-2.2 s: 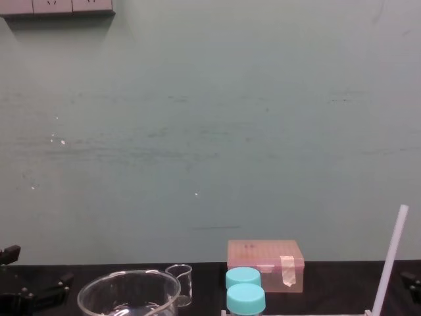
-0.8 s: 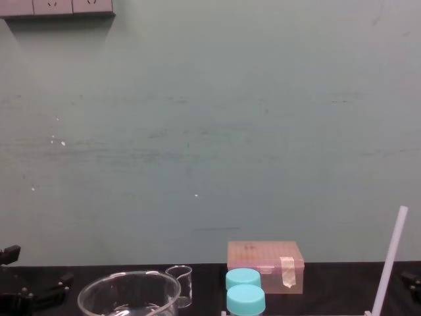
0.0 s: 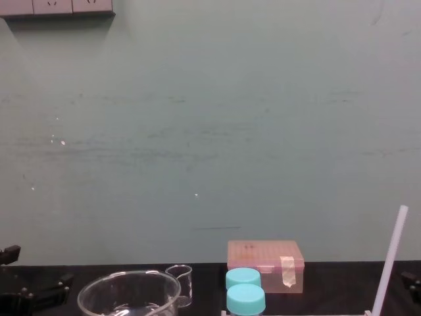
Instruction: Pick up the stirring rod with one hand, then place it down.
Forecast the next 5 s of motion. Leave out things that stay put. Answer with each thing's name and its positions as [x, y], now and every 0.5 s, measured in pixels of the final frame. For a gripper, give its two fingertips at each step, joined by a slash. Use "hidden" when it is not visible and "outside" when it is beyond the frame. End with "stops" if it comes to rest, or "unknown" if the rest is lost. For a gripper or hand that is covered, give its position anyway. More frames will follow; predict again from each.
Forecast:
white stirring rod: [382, 291] [382, 291] [382, 291] [382, 291] [382, 291] [382, 291] [382, 291] [382, 291] [382, 291] [386, 292] [381, 274]
right gripper: [420, 280]/[404, 277] outside outside [388, 218]/[417, 216] [375, 234]/[403, 232] [365, 228]/[392, 228] [362, 230]/[389, 230] [360, 235]/[386, 235] [364, 237]/[386, 237] [372, 240]/[383, 239] [366, 221]/[370, 220]

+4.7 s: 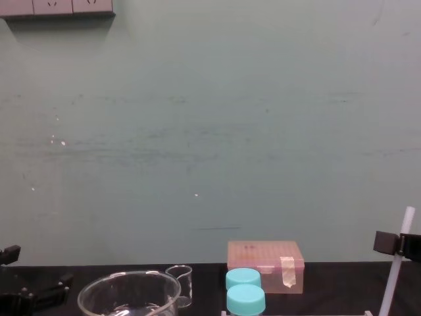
white stirring rod: [389, 293] [375, 261] [360, 201] [347, 154] [338, 160] [333, 163] stops
right gripper: [376, 241]/[381, 240] [360, 207]/[363, 206] [343, 145]/[346, 145] [329, 100]/[332, 99] [321, 109]/[324, 108] [316, 114]/[319, 114] stops

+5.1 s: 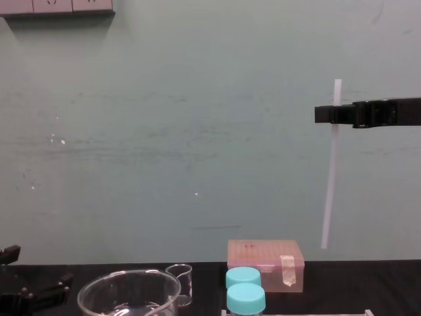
white stirring rod: [332, 164] [332, 164] [332, 164] [343, 150] [354, 137] [365, 144] [374, 184] [380, 222] [377, 254] [373, 279] [371, 284]
right gripper: [316, 115]/[318, 115] [316, 115]/[318, 115] [316, 115]/[318, 115] [327, 97]/[330, 97] [338, 79]/[341, 80] [347, 86]/[350, 86] [351, 129]/[354, 127] [354, 171]/[357, 168] [350, 207]/[353, 202] [346, 234]/[348, 229] [344, 240]/[346, 235]

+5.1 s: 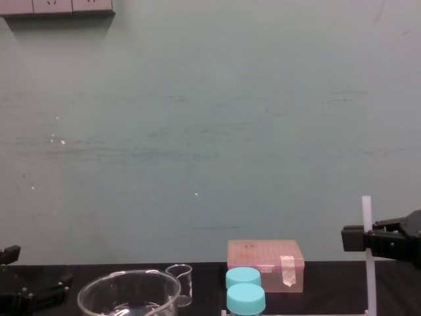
white stirring rod: [371, 285] [369, 282] [369, 285] [370, 287] [368, 292] [364, 297] [361, 303] stops
right gripper: [343, 241]/[346, 236] [338, 242]/[344, 232] [336, 246]/[346, 230] [334, 249]/[348, 227] [342, 229]/[354, 208] [357, 193]/[362, 178] [372, 157]/[370, 148] [378, 153]/[374, 147] [379, 170]/[376, 165] [379, 181]/[377, 176] [379, 181]/[376, 176]

